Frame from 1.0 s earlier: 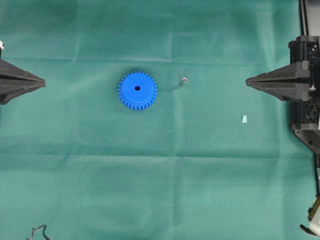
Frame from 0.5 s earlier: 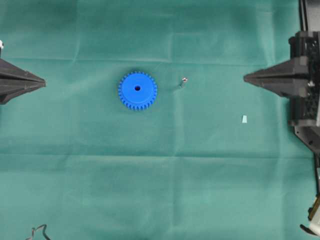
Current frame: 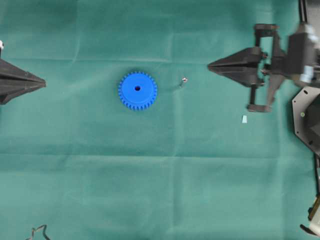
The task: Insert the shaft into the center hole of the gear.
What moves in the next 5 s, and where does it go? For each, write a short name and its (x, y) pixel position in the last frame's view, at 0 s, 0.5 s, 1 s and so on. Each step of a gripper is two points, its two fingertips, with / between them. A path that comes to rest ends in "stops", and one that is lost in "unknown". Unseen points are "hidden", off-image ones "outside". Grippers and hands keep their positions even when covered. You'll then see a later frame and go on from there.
small metal shaft: (183, 82) (183, 82) (183, 82) (184, 81) (184, 76) (184, 69) (176, 68) (155, 74) (143, 77) (137, 79) (135, 81)
robot's right gripper: (209, 71)/(210, 65) (181, 88)/(186, 61) (178, 89)/(185, 65) (179, 82)/(182, 71) (179, 80)/(181, 74) (181, 69)/(183, 63) (179, 70)/(181, 63) (141, 76)/(142, 69) (131, 76)/(133, 69) (130, 82)/(131, 76) (130, 82)/(131, 75)

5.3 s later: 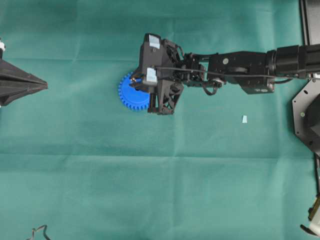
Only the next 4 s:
small metal shaft: (134, 82) (135, 84) (137, 86) stops
robot's right gripper: (127, 84)/(128, 78) (128, 88)/(130, 81) (128, 87)/(130, 81) (130, 90)/(132, 84) (131, 91)/(132, 85) (128, 100)/(134, 72) (137, 85)/(143, 52) (156, 86)/(161, 52) (201, 85)/(205, 50)

